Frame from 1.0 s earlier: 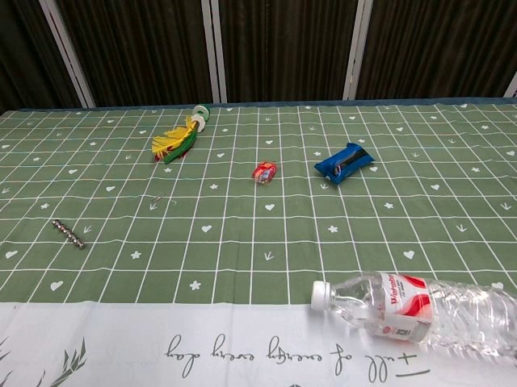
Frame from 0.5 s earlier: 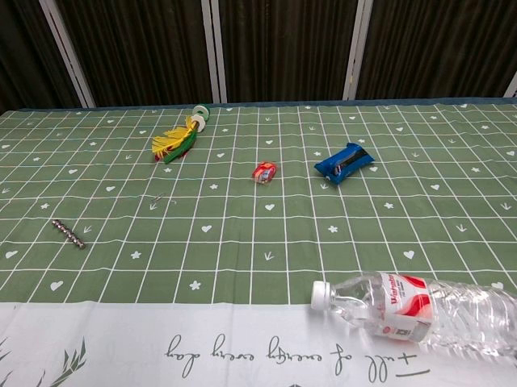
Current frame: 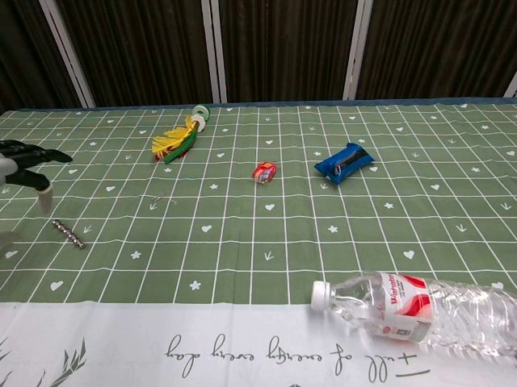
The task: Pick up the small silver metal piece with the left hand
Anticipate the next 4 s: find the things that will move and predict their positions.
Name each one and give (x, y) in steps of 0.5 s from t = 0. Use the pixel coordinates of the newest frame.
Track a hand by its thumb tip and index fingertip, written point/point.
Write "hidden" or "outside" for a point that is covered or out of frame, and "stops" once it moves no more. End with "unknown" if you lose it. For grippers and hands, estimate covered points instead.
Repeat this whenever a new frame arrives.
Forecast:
silver beaded metal rod: (69, 234) (69, 234) (69, 234) (69, 234) (69, 234) (69, 234) (69, 227) (105, 199) (132, 179)
left robot hand: (16, 236)/(46, 211) (61, 243)/(83, 229) (66, 245)/(82, 231) (75, 247)/(87, 235) (78, 249)/(86, 240) (78, 249)/(84, 242) (79, 234)/(82, 226) (97, 197)/(101, 189) (120, 171)/(121, 162)

